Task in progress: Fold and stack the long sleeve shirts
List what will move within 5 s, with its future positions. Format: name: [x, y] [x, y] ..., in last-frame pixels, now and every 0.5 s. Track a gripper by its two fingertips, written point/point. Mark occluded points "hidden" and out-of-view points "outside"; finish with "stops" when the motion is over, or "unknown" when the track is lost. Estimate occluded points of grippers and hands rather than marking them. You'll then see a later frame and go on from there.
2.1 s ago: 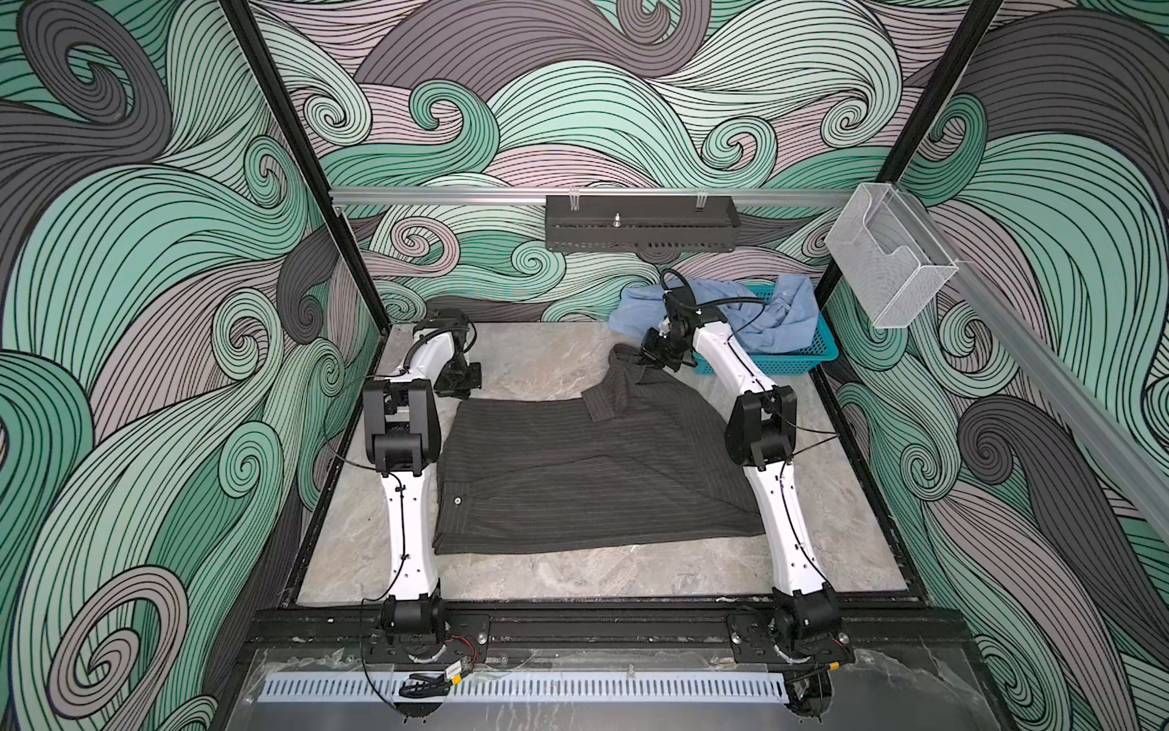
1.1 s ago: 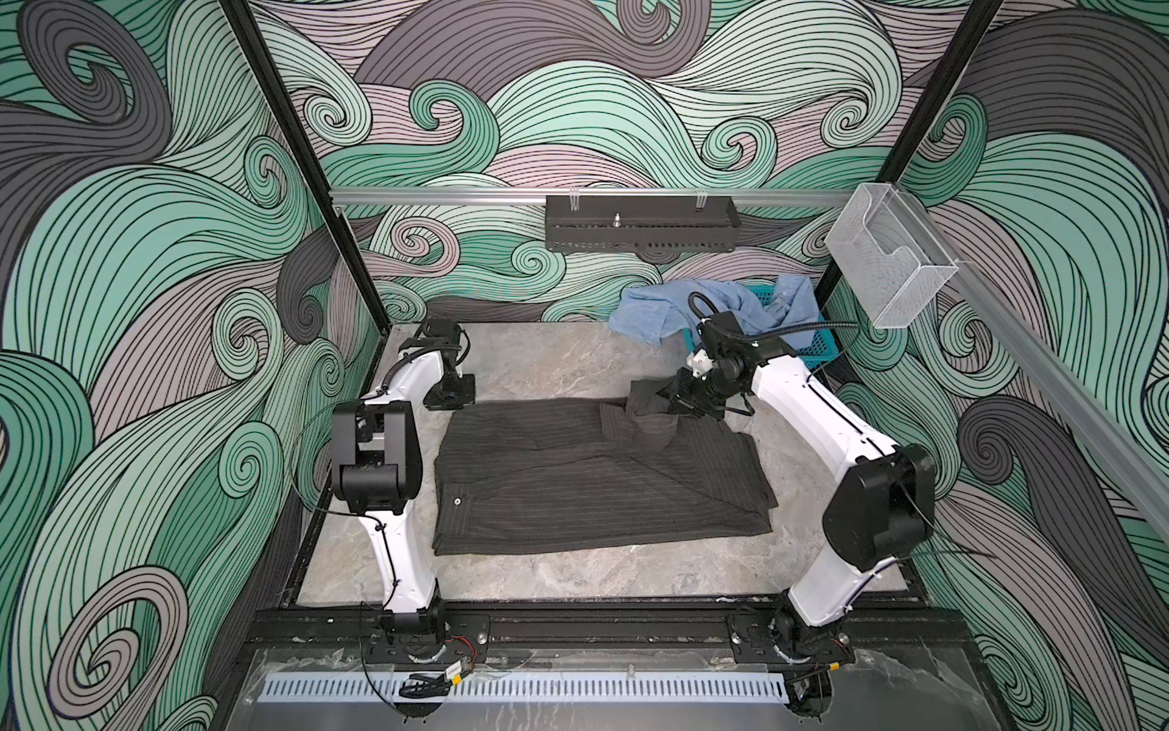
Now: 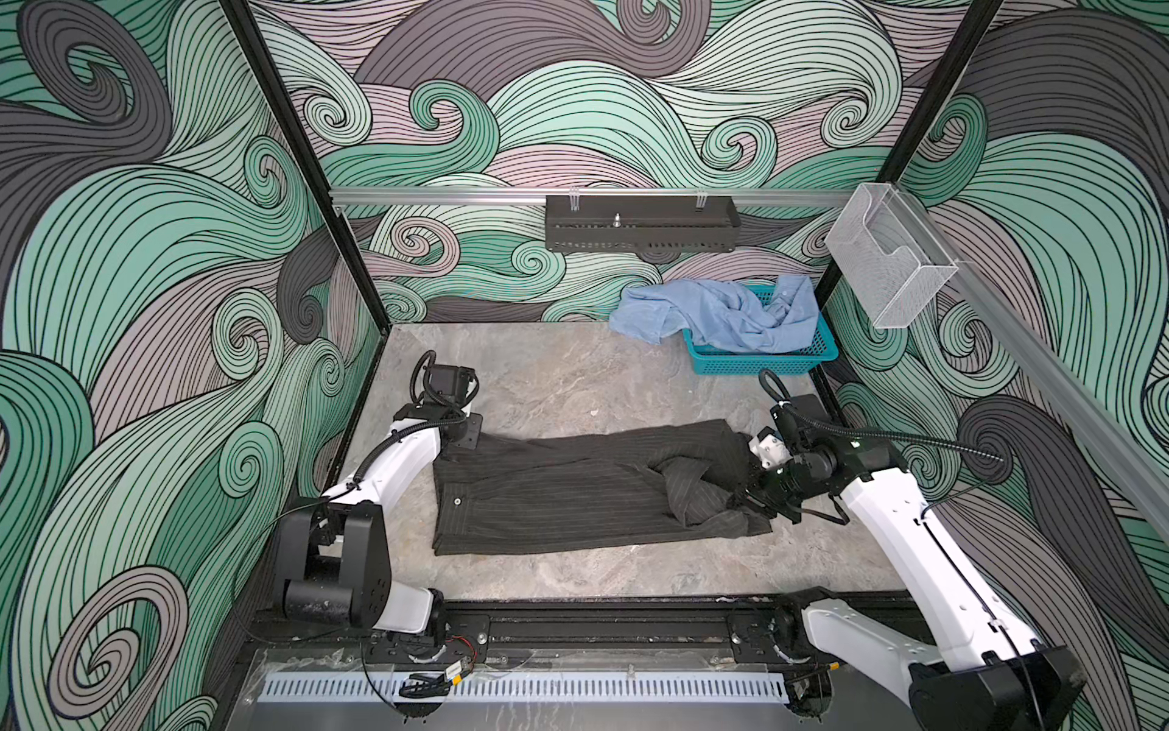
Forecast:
left gripper: [458, 455]/[451, 455] [461, 452]/[450, 452] [472, 450]/[455, 452] [492, 445]/[468, 452] [492, 428]/[469, 434] [484, 438]/[467, 446] [476, 447]/[465, 459] [480, 450]/[469, 464] stops
right gripper: [736, 495]/[742, 503] [724, 486]/[736, 495] [706, 469]/[726, 478] [687, 444]/[715, 451] [692, 443]/[719, 450] [675, 480]/[695, 486] [657, 518]/[671, 523] [659, 499]/[667, 504] [698, 466]/[705, 476] [684, 496]/[696, 505] [650, 530]/[663, 538]

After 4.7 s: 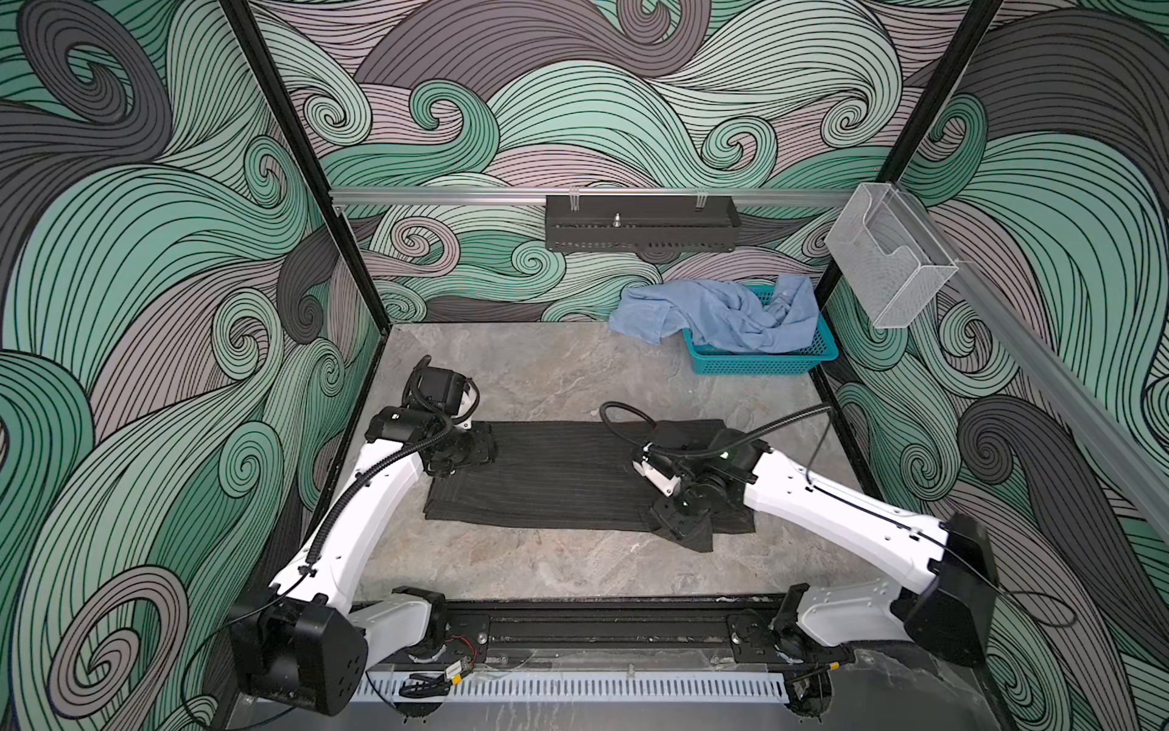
left gripper: [493, 450]/[482, 464] [484, 451]/[475, 466] [480, 451]/[470, 466] [484, 448]/[475, 463] [489, 438]/[480, 452] [484, 426]/[475, 441] [512, 448]/[504, 465] [535, 453]/[530, 477] [558, 458]/[556, 489] [557, 443]/[553, 454] [554, 428]/[552, 434]
right gripper: [659, 519]/[674, 528] [643, 537]/[656, 545] [652, 452]/[659, 458] [654, 438]/[659, 443] [626, 458]/[633, 465] [591, 516]/[600, 524] [641, 505]/[655, 519] [656, 485]/[669, 504] [671, 465]/[682, 489] [684, 456]/[694, 479] [687, 435]/[700, 446]

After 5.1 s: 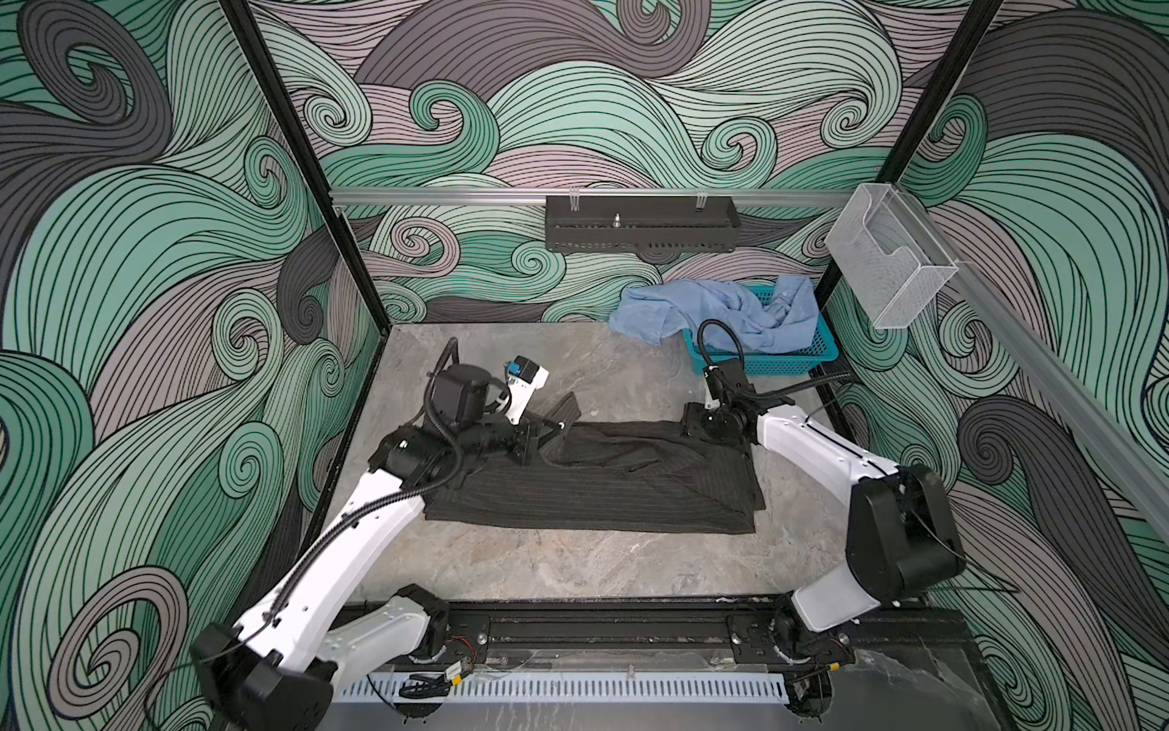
left gripper: [553, 426]/[552, 431] [550, 435]/[548, 440] [571, 484]/[570, 488] [585, 513]/[583, 517] [547, 425]/[545, 431] [500, 409]/[499, 415] [476, 424]/[473, 429] [466, 445]/[460, 450] [467, 442]/[456, 451] [477, 434]/[464, 446] [498, 483]/[488, 492]
right gripper: [687, 429]/[701, 439] [689, 439]/[707, 448] [693, 440]/[712, 449] [696, 439]/[716, 448] [695, 433]/[715, 440] [700, 431]/[720, 440] [703, 426]/[723, 435] [701, 426]/[723, 435] [709, 422]/[731, 433] [710, 419]/[731, 431] [685, 426]/[706, 435]

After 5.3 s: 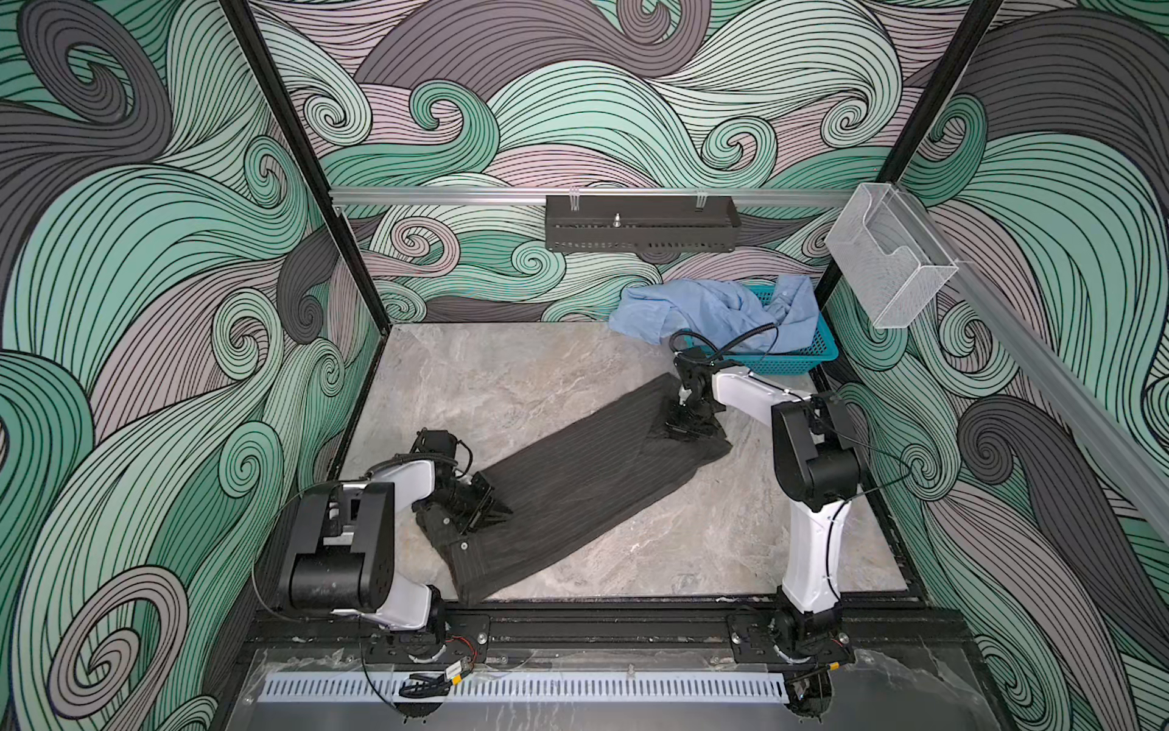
dark pinstriped shirt: [574, 486] [573, 477] [572, 468] [569, 470] [563, 464] [566, 457] [568, 455] [568, 455] [569, 457] stops
left gripper: [510, 512]/[502, 519] [538, 510]/[528, 522] [566, 508]/[553, 524] [537, 481]/[514, 507] [514, 518]/[496, 540] [534, 543]/[517, 560] [527, 531]/[510, 552] [518, 524]/[500, 546] [522, 537]/[505, 557] [521, 552]/[503, 573] [528, 556]/[508, 578]
right gripper: [670, 429]/[690, 437] [633, 404]/[650, 409] [595, 378]/[610, 382] [620, 408]/[639, 412] [615, 426]/[634, 428] [606, 408]/[624, 409] [613, 441]/[626, 447] [624, 477]/[635, 488] [634, 490]/[647, 503] [639, 515]/[653, 526] [627, 538]/[643, 549]

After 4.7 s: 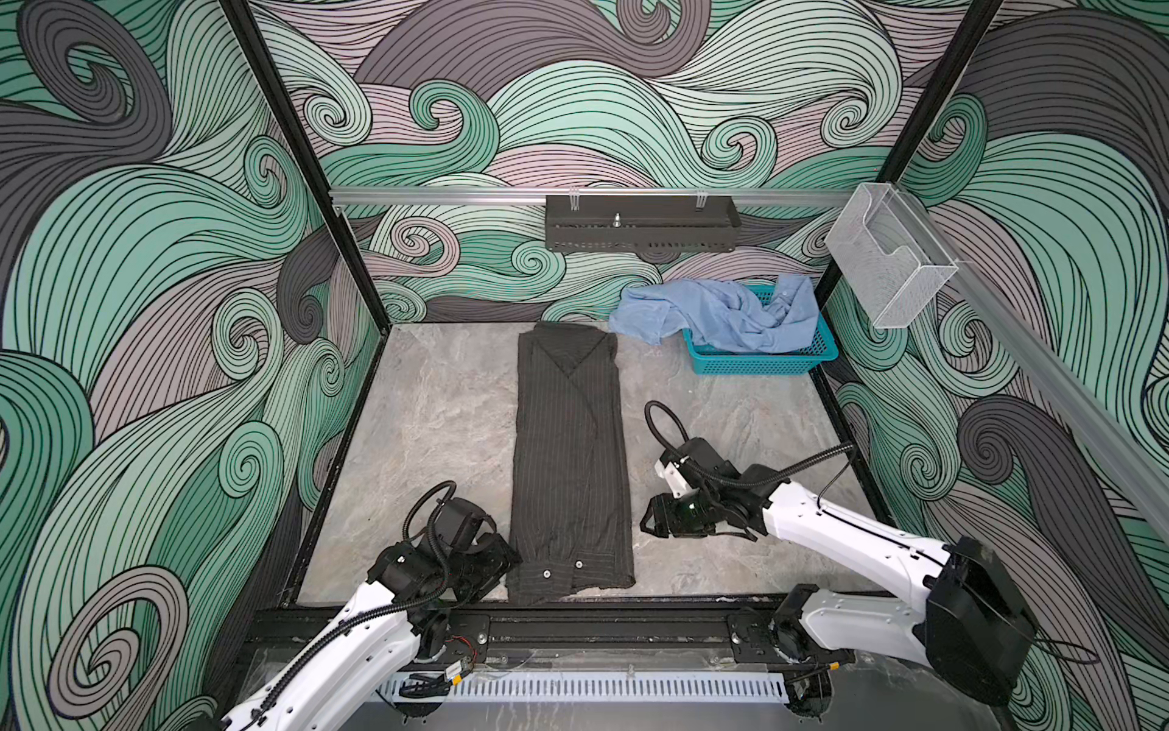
dark pinstriped shirt: [572, 466] [572, 466] [572, 466] [571, 469] [571, 467] [573, 443] [576, 419] [577, 408] [576, 404] [571, 398] [566, 398]
left gripper: [521, 557]/[502, 579] [533, 554]/[511, 578] [538, 562]/[517, 583] [540, 572]/[522, 589] [538, 567]/[531, 574] [543, 507]/[537, 512] [548, 446]/[544, 451] [547, 419]/[543, 423] [542, 411]/[538, 415] stops
right gripper: [641, 524]/[656, 535] [618, 547]/[634, 558] [599, 558]/[617, 569] [599, 563]/[616, 573] [604, 556]/[611, 562] [602, 504]/[608, 509] [600, 452]/[604, 456] [603, 423]/[607, 426] [607, 409]/[610, 413] stops

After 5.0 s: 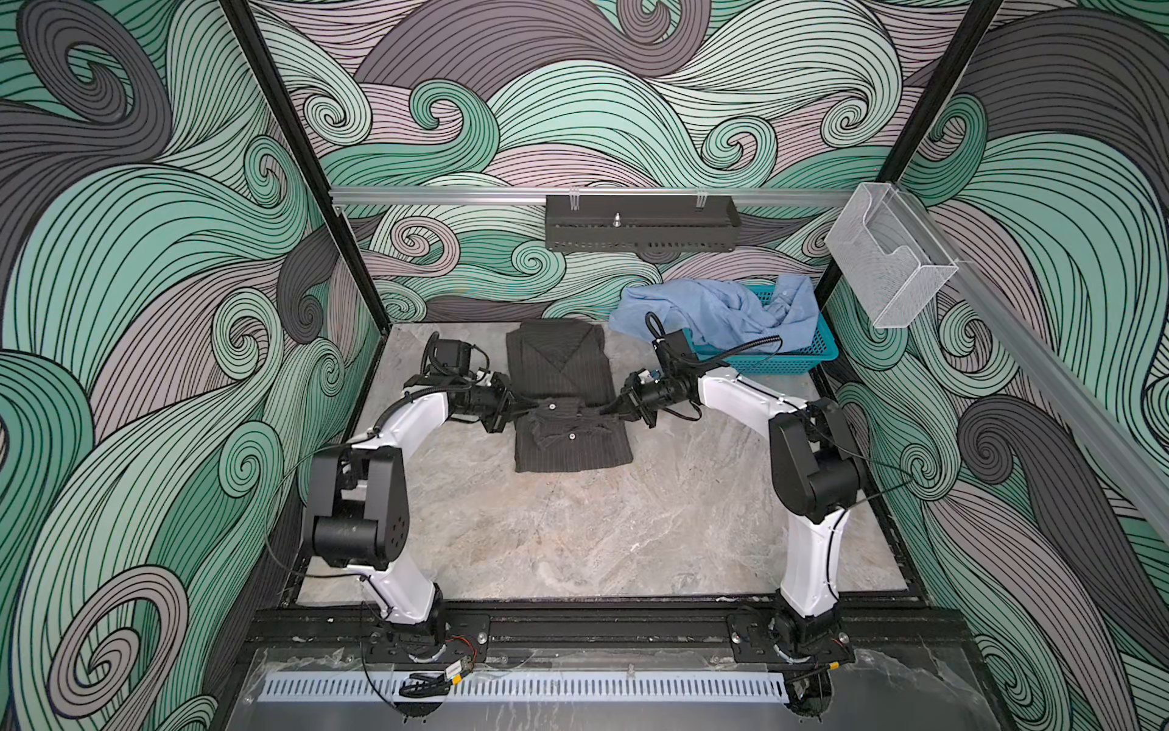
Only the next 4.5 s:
left gripper: [535, 406]/[532, 409] [540, 457]/[536, 463] [538, 417]/[534, 421] [528, 408]/[524, 411] [515, 365]/[515, 395] [511, 384]/[502, 415] [541, 405]/[530, 424] [554, 397]/[542, 411] [545, 356]/[529, 371] [526, 367]/[510, 387]
right gripper: [603, 409]/[606, 413] [604, 458]/[608, 462] [597, 405]/[601, 409] [597, 397]/[601, 400] [599, 365]/[617, 389] [608, 369]/[623, 393] [616, 380]/[633, 392] [610, 413]/[626, 419] [604, 421]/[621, 425] [590, 389]/[608, 395]

